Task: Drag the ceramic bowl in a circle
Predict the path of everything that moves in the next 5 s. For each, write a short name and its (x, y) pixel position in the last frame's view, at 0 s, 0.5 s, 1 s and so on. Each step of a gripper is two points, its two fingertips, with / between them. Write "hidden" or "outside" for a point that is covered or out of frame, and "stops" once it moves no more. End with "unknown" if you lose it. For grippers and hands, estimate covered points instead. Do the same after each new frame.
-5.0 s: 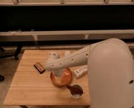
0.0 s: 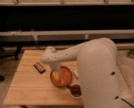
orange ceramic bowl: (61, 76) (60, 77) (60, 77) (59, 77) (58, 78) (57, 78) (56, 78) (56, 79) (55, 79) (54, 79) (53, 80)
robot's right gripper: (57, 78)/(60, 66) (57, 75)/(60, 63) (57, 74)/(60, 63) (57, 74)/(60, 64) (58, 71)/(59, 67) (58, 68)/(58, 67) (56, 68)/(56, 66) (55, 69)/(55, 67) (53, 70)/(53, 69) (53, 69)/(53, 68) (54, 70)/(54, 68)

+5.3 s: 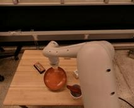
robot's right gripper: (55, 68)/(55, 67) (52, 71)/(52, 71) (50, 69)/(50, 68) (50, 74)/(50, 70) (51, 75)/(51, 70) (52, 73)/(52, 71) (49, 71)/(49, 68) (50, 73)/(50, 70) (53, 73)/(52, 71) (53, 71)/(52, 69) (50, 70)/(49, 67)

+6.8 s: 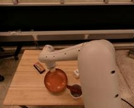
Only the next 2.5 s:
orange ceramic bowl: (56, 80) (56, 79) (55, 79) (59, 77) (61, 75) (55, 73)
robot's right gripper: (52, 71)/(52, 70) (52, 69)/(51, 69) (52, 71)/(51, 68) (57, 67)/(57, 66) (58, 65)/(57, 64) (50, 64)/(50, 63)

